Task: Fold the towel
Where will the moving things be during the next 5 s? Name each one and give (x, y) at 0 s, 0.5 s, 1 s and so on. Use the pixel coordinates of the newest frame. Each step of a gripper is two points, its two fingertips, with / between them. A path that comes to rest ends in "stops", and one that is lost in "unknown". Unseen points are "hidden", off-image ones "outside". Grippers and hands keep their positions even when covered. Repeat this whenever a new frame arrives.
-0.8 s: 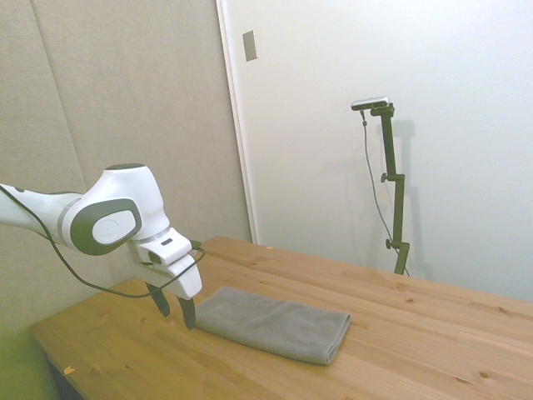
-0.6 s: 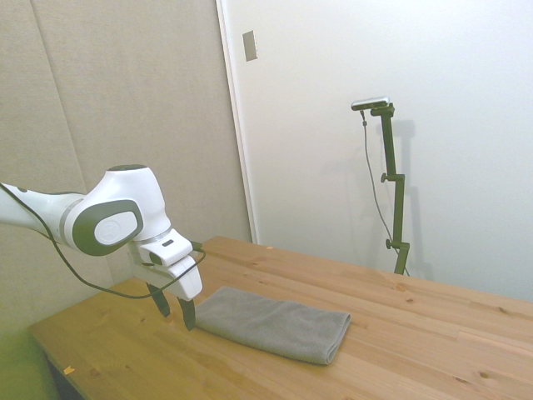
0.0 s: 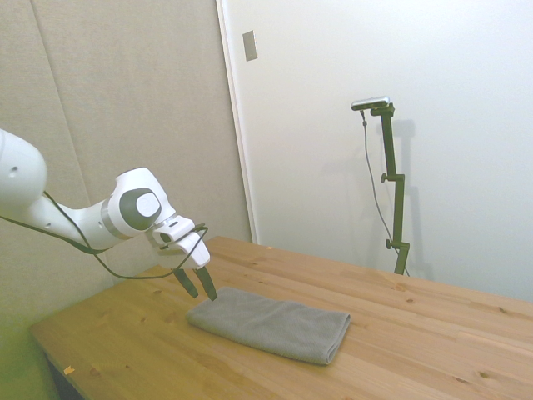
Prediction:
gray towel: (271, 325) (271, 325) (271, 325) (271, 325) (271, 325) (271, 325) (275, 320) (280, 314) (290, 313) (299, 319) (303, 327)
gripper: (212, 298)/(195, 295) (204, 289)/(191, 293) (208, 292)/(196, 300) (221, 298)/(208, 307) (224, 298)/(211, 305) (220, 303)/(213, 307) (222, 290)/(220, 291) (247, 269)/(247, 269) (276, 273)/(276, 273) (299, 287)/(299, 287) (311, 304)/(311, 304)

